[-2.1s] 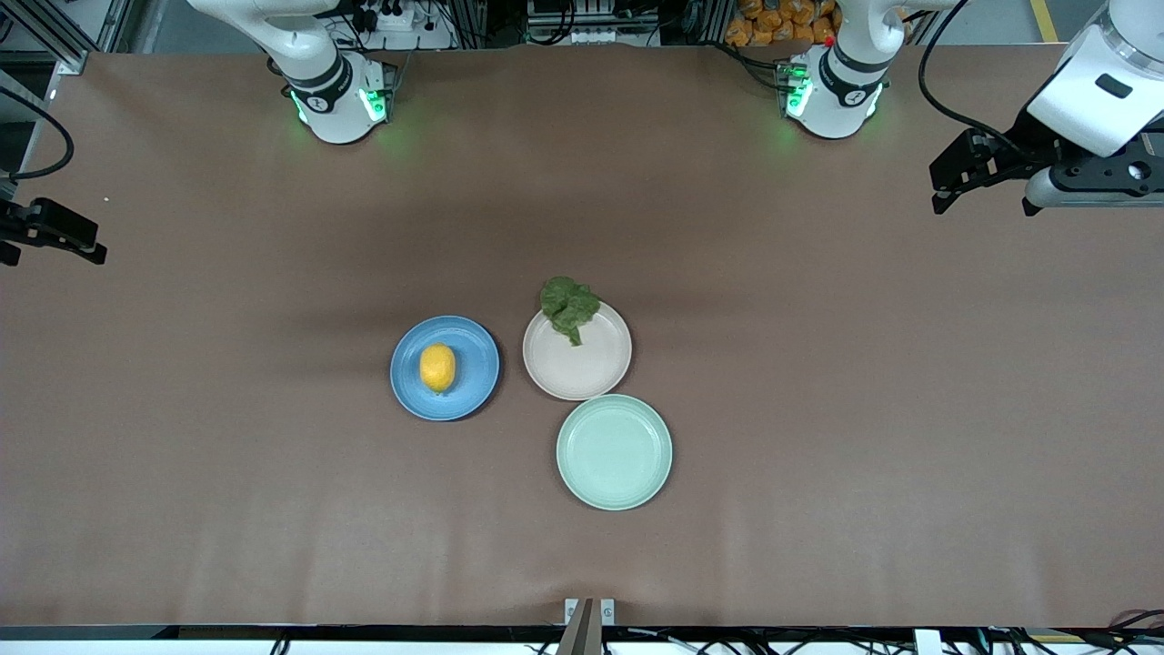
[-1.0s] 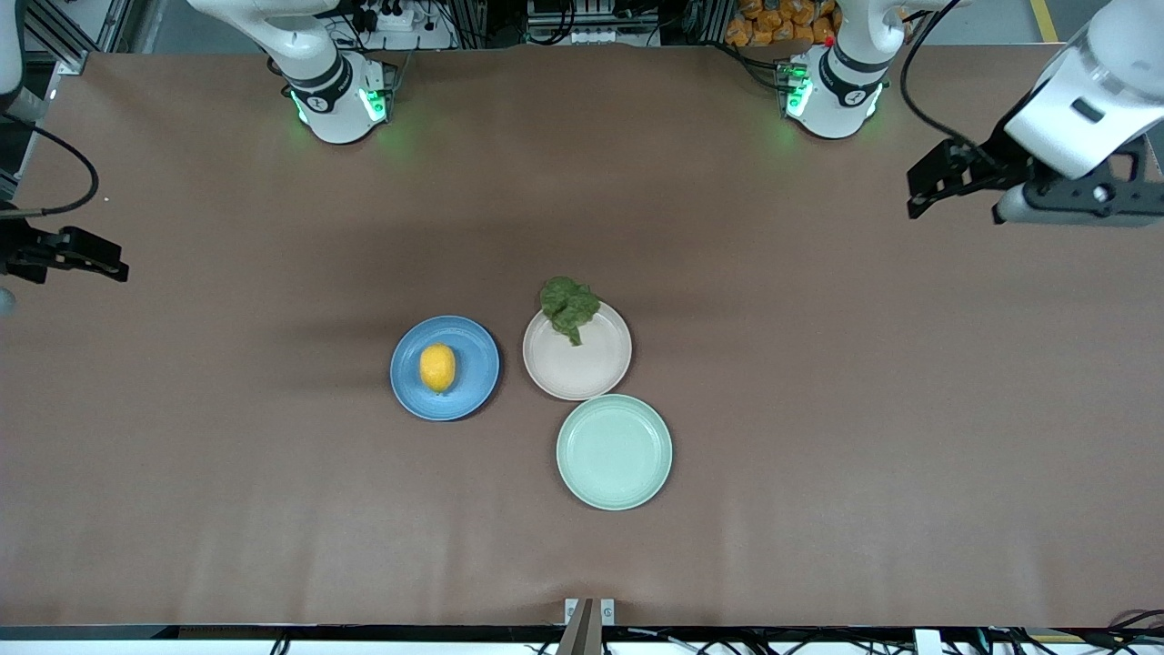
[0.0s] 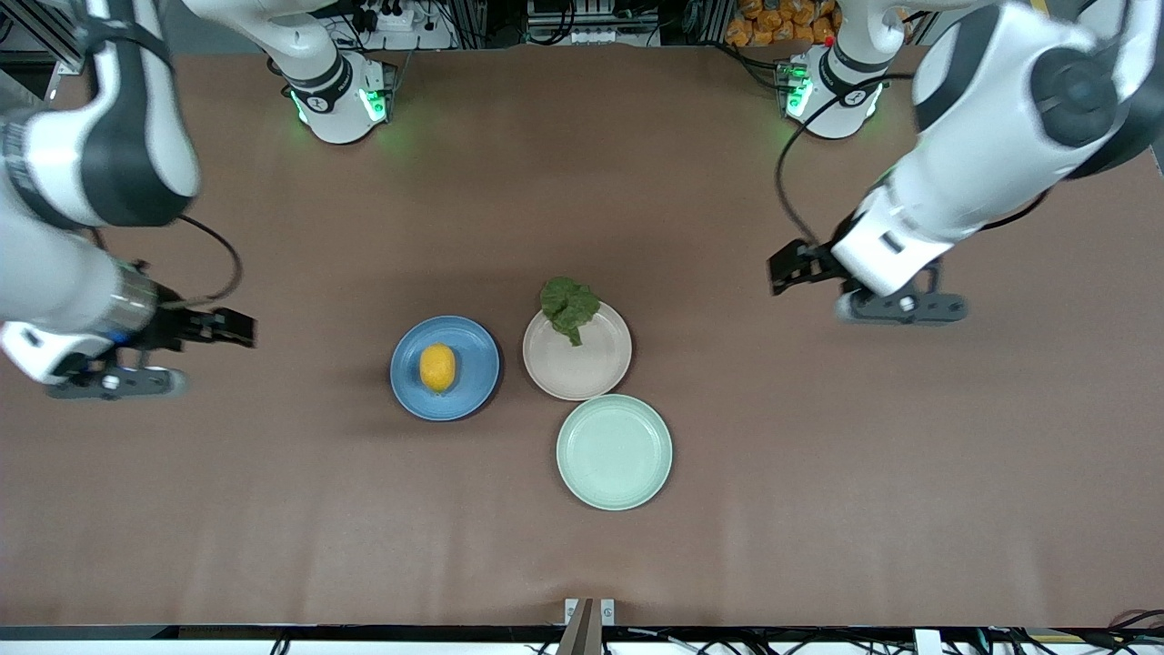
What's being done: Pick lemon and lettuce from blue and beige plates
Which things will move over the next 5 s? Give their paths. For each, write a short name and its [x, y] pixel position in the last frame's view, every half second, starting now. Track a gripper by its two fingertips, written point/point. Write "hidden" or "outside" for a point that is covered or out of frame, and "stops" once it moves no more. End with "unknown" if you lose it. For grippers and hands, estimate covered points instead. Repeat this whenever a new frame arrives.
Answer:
yellow lemon: [436, 368] [436, 368] [436, 368] [436, 368] [436, 368] [436, 368] [436, 368] [436, 368] [436, 368] [423, 375] [381, 383]
robot's left gripper: [775, 290]/[839, 292] [677, 317]/[735, 313] [613, 327]/[666, 320] [575, 321]/[623, 312] [562, 317]/[608, 309] [550, 316]/[596, 310] [547, 319]/[593, 313] [558, 325]/[581, 322] [567, 325]/[568, 325] [569, 323]/[570, 323] [615, 344]/[616, 344]
robot's right gripper: [185, 345]/[251, 341] [293, 365]/[350, 366] [354, 376]/[408, 377] [394, 385]/[445, 384] [405, 384]/[454, 380] [408, 382]/[456, 378] [417, 376]/[464, 372] [421, 376]/[465, 371] [426, 376]/[456, 373] [414, 380]/[444, 378] [370, 391]/[402, 387]

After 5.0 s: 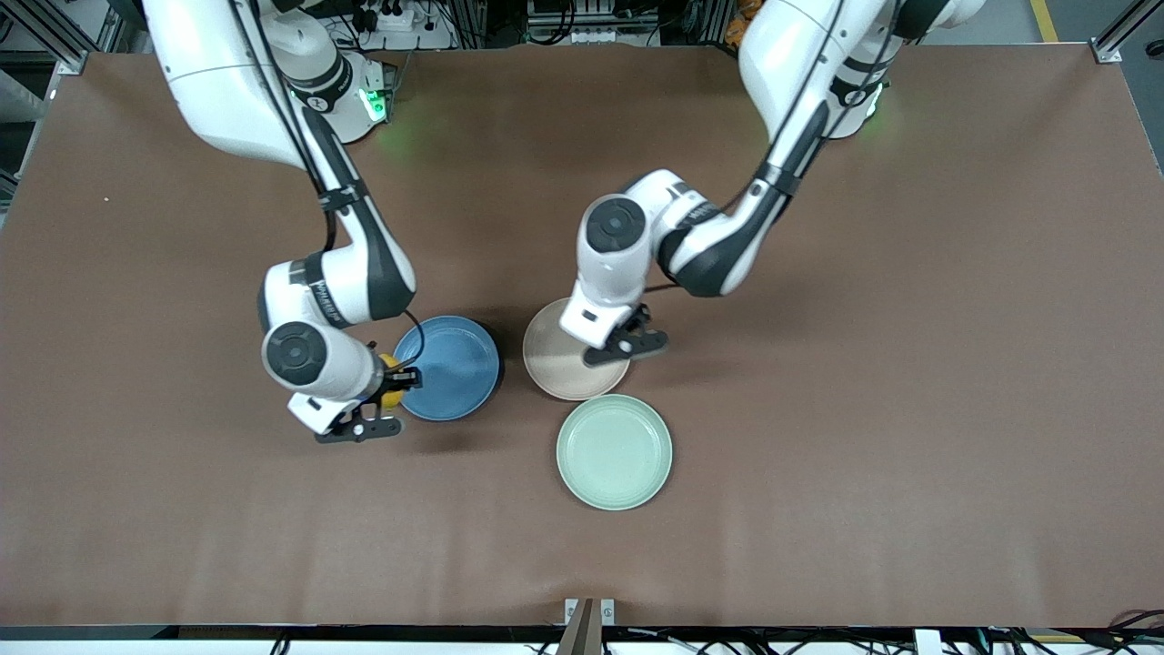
yellow lemon: [386, 382] [333, 390] [285, 396] [279, 388] [273, 381] stops
green lettuce leaf: hidden hidden [749, 378] [782, 390] [814, 402] [833, 410] stops
robot's left gripper: [608, 341]/[609, 341] [691, 375]/[692, 374] [769, 401]/[770, 400] [847, 417]/[848, 417] [841, 413]/[869, 416] [817, 398]/[873, 399] [805, 345]/[860, 341] [830, 303]/[886, 296] [844, 314]/[905, 307] [875, 315]/[942, 308] [905, 266]/[983, 268]
robot's right gripper: [374, 390]/[406, 386] [328, 402]/[361, 395] [274, 408]/[308, 398] [244, 410]/[277, 399] [250, 394]/[282, 384] [259, 385]/[290, 376] [266, 387]/[296, 378] [257, 388]/[303, 375] [253, 389]/[301, 375] [237, 386]/[287, 371] [198, 366]/[251, 350]

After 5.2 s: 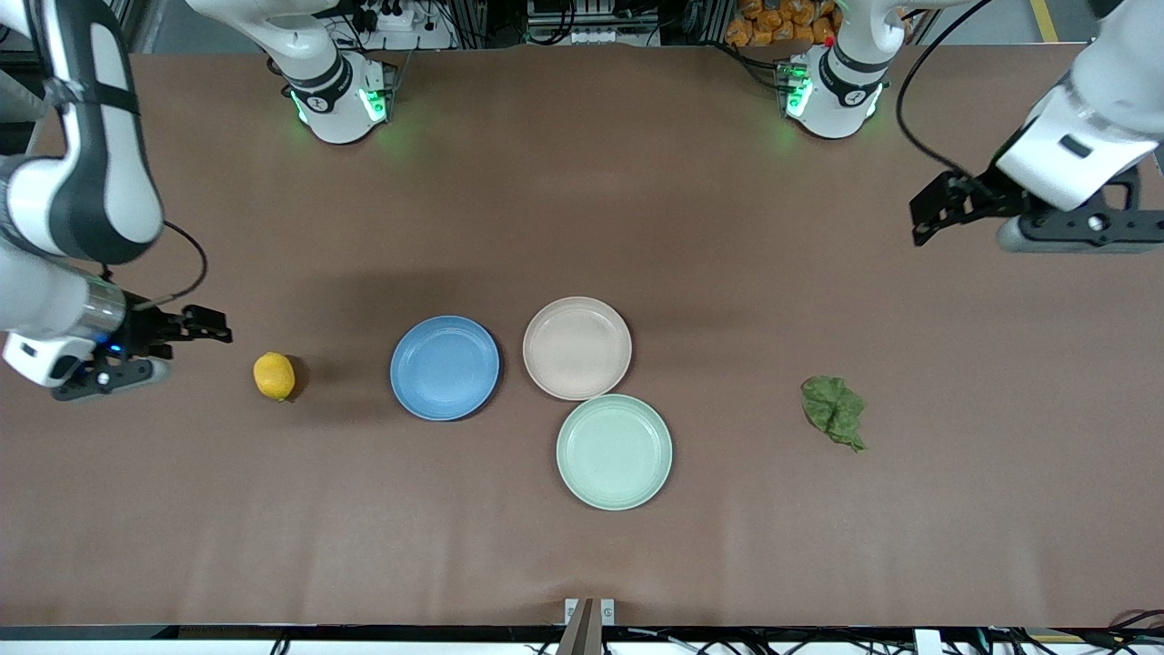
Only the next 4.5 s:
robot's left gripper: [918, 240]/[996, 242] [943, 223]/[1025, 225] [950, 222]/[1032, 224] [953, 220]/[1036, 222] [953, 220]/[1037, 222] [954, 216]/[1038, 218] [961, 202]/[1046, 205] [957, 197]/[1042, 200] stops
robot's right gripper: [173, 352]/[228, 337] [131, 315]/[193, 303] [112, 278]/[177, 270] [98, 270]/[166, 262] [83, 263]/[152, 262] [69, 264]/[140, 265] [60, 267]/[133, 268] stops

